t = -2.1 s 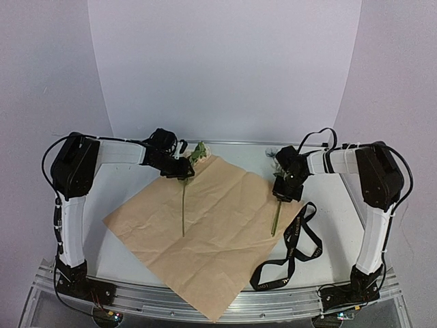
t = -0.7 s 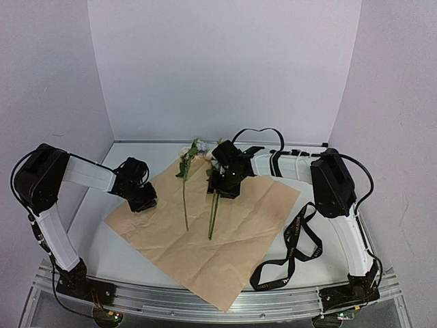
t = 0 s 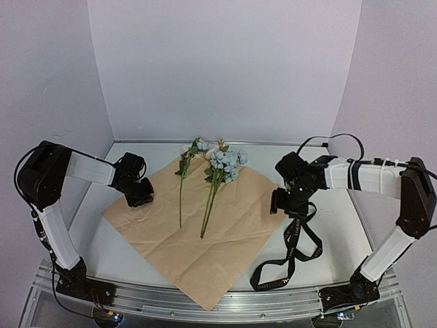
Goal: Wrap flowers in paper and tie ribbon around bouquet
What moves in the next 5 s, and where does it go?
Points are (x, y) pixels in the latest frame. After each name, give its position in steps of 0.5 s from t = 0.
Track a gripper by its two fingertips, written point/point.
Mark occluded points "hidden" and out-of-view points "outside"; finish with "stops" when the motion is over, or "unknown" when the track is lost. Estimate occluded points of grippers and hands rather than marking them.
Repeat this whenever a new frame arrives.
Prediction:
pink flower stem: (184, 170) (184, 170) (184, 170) (184, 170) (184, 170) (184, 170) (184, 170) (184, 170) (184, 170) (185, 157) (190, 158)
black ribbon: (291, 251) (297, 247) (303, 242) (307, 239) (314, 237) (329, 232) (338, 231) stops
left gripper: (149, 202)/(153, 199) (149, 202)/(153, 199) (149, 202)/(153, 199) (149, 202)/(153, 199) (149, 202)/(153, 199) (148, 202)/(154, 198) (146, 201)/(157, 195) (173, 184)/(190, 179) (179, 183)/(187, 181) (180, 172)/(186, 171) (183, 176)/(191, 173)
right gripper: (271, 213)/(290, 217) (300, 223)/(310, 226) (314, 223)/(324, 228) (297, 222)/(313, 230) (286, 238)/(290, 245) (298, 228)/(305, 237) (291, 226)/(309, 231) (270, 233)/(292, 239) (264, 229)/(281, 237) stops

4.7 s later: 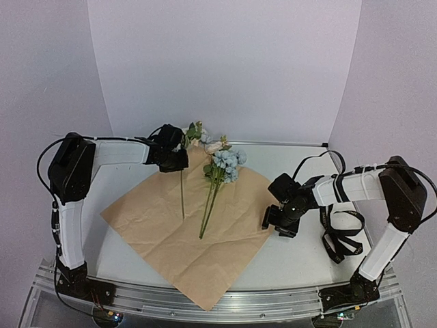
tan and green wrapping paper: (199, 223) (199, 223) (199, 223) (200, 223) (200, 225) (199, 224) (196, 220) (199, 218) (199, 217) (199, 215) (197, 208)
pink flower stem: (185, 154) (193, 160) (200, 167) (197, 170) (189, 173) stops
left gripper: (180, 170)/(186, 168) (185, 179)/(193, 175) (191, 188)/(201, 182) (188, 194)/(199, 187) (179, 201)/(189, 195) (178, 203)/(187, 195) (194, 249)/(204, 238) (202, 287)/(214, 278) (208, 300)/(218, 291) (215, 290)/(220, 279) (220, 251)/(225, 242)
right gripper: (262, 228)/(279, 235) (263, 229)/(281, 236) (263, 230)/(283, 237) (252, 239)/(271, 249) (229, 255)/(245, 269) (227, 259)/(238, 269) (224, 256)/(231, 262) (231, 253)/(236, 259) (234, 251)/(238, 257) (240, 246)/(248, 255) (258, 228)/(275, 243)

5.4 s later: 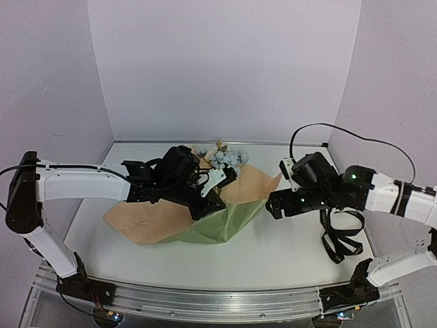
tan and green wrapping paper: (193, 205) (195, 205) (197, 205) (199, 204) (199, 204) (199, 204) (199, 204) (200, 203) (202, 202) (208, 203) (215, 203)
pink flower stem: (190, 174) (190, 174) (190, 174) (190, 174) (190, 174) (190, 174) (190, 174) (192, 173) (195, 173) (201, 172) (207, 171)
blue flower bunch: (222, 175) (222, 175) (222, 175) (222, 175) (222, 175) (222, 175) (222, 175) (222, 173) (224, 172) (230, 175) (237, 178)
left gripper: (222, 209)/(226, 206) (225, 217)/(229, 214) (218, 197)/(221, 194) (218, 187)/(220, 184) (218, 187)/(220, 184) (216, 186)/(219, 183) (217, 185)/(220, 182) (210, 173)/(215, 169) (201, 168)/(207, 164) (185, 186)/(191, 183) (170, 204)/(176, 202)
right gripper: (266, 206)/(276, 219) (242, 176)/(248, 180) (264, 215)/(279, 215) (264, 220)/(279, 222) (233, 194)/(251, 197) (222, 196)/(238, 200) (231, 208)/(238, 210) (239, 206)/(244, 208) (243, 205)/(248, 208) (242, 215)/(247, 218) (240, 224)/(247, 228)

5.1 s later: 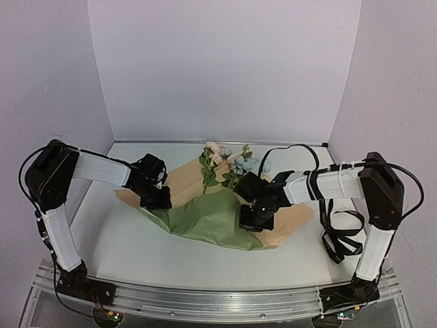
tan and green wrapping paper: (216, 203) (217, 202) (218, 202) (214, 200) (209, 198) (207, 197) (205, 196) (204, 198) (206, 203) (208, 200) (209, 198)
pink flower stem: (208, 171) (207, 171) (206, 170) (203, 168) (198, 165) (197, 164) (197, 164) (199, 165) (203, 169) (202, 167) (201, 166)
blue flower bunch: (238, 178) (238, 178) (238, 177) (235, 176) (230, 174) (229, 173) (229, 173) (231, 173) (236, 176) stops
left gripper: (166, 209)/(171, 207) (153, 217)/(161, 210) (141, 224)/(150, 212) (131, 222)/(142, 211) (123, 217)/(135, 207) (135, 212)/(144, 205) (148, 208)/(155, 203) (161, 207)/(166, 204) (172, 214)/(177, 211) (167, 219)/(171, 216) (162, 222)/(167, 219)
right gripper: (240, 227)/(247, 230) (238, 221)/(245, 224) (236, 214)/(243, 218) (233, 210)/(240, 213) (230, 207)/(236, 209) (229, 212)/(240, 213) (227, 218)/(244, 218) (234, 227)/(250, 228) (255, 242)/(259, 245) (254, 236)/(269, 238) (253, 232)/(275, 234)

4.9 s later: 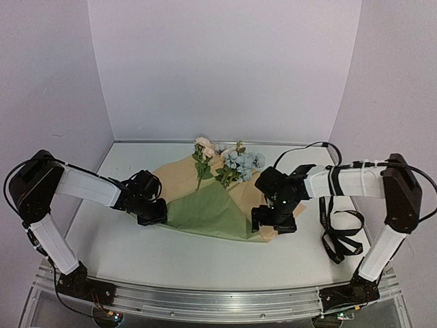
tan and green wrapping paper: (209, 198) (208, 199) (207, 200) (207, 201) (206, 201) (206, 202) (206, 200) (206, 200) (208, 203) (210, 206) (211, 209)
pink flower stem: (201, 166) (200, 167) (199, 168) (198, 168) (198, 168) (198, 167) (198, 167) (198, 167) (199, 170) (201, 173) (202, 175)
left gripper: (163, 222)/(167, 219) (162, 222)/(167, 219) (161, 222)/(166, 219) (163, 222)/(168, 220) (185, 224)/(189, 221) (207, 225)/(211, 222) (214, 225)/(218, 223) (217, 225)/(220, 223) (221, 224)/(225, 221) (227, 221)/(230, 218) (235, 222)/(238, 220)
right gripper: (253, 232)/(277, 233) (255, 233)/(273, 235) (258, 234)/(269, 238) (259, 235)/(266, 240) (255, 232)/(268, 240) (251, 229)/(269, 240) (260, 240)/(279, 251) (259, 235)/(269, 246) (266, 235)/(272, 243) (277, 236)/(281, 241) (282, 236)/(285, 240)

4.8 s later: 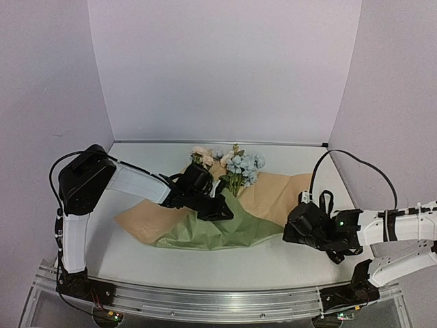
tan and green wrapping paper: (211, 208) (211, 210) (211, 212) (209, 213) (208, 213) (209, 213) (205, 216) (202, 217) stops
pink flower stem: (201, 174) (203, 176) (206, 177) stops
left gripper: (230, 219)/(234, 217) (240, 226)/(243, 224) (250, 233)/(253, 231) (250, 232)/(253, 230) (238, 231)/(241, 229) (216, 239)/(219, 236) (212, 240)/(215, 237) (205, 224)/(211, 220) (202, 202)/(211, 197) (212, 197)/(217, 194) (209, 197)/(213, 194)
right gripper: (283, 237)/(285, 241) (282, 235)/(285, 239) (282, 234)/(284, 237) (279, 231)/(281, 235) (277, 229)/(279, 234) (276, 230)/(278, 234) (249, 227)/(252, 231) (230, 228)/(234, 232) (221, 232)/(226, 235) (219, 233)/(227, 237) (233, 238)/(238, 242)

